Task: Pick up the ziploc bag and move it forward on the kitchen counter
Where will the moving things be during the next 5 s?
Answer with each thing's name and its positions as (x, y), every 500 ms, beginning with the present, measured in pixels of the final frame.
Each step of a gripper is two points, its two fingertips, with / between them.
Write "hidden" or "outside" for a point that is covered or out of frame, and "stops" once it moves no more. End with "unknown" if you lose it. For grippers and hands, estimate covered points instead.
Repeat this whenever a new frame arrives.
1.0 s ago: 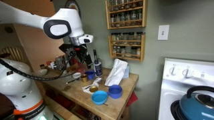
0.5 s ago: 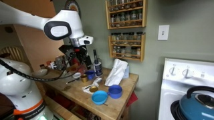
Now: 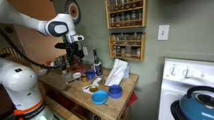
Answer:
clear ziploc bag with red item: (80, 68) (80, 68) (80, 68) (80, 68) (80, 68) (80, 68) (80, 68) (80, 68) (79, 67) (78, 63) (77, 59)
gripper: (82, 62)/(74, 61) (75, 53)/(66, 55) (75, 52)/(66, 54) (72, 53)/(64, 56) (79, 61)/(72, 64) (80, 61)/(73, 64) (85, 63)/(78, 66) (85, 67)/(81, 68) (82, 66)/(81, 66) (78, 61)/(77, 61) (75, 52)/(75, 52)

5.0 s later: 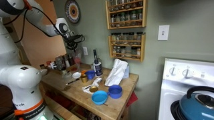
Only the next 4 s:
clear ziploc bag with red item: (77, 59) (78, 56) (77, 54) (78, 52) (80, 52) (80, 57) (81, 55) (83, 59) (84, 60)
gripper: (75, 52)/(75, 52) (74, 47)/(74, 47) (74, 46)/(74, 46) (76, 43)/(75, 43) (77, 44)/(77, 44) (78, 48)/(78, 49) (78, 42)/(77, 45) (79, 40)/(77, 45) (78, 43)/(76, 47)

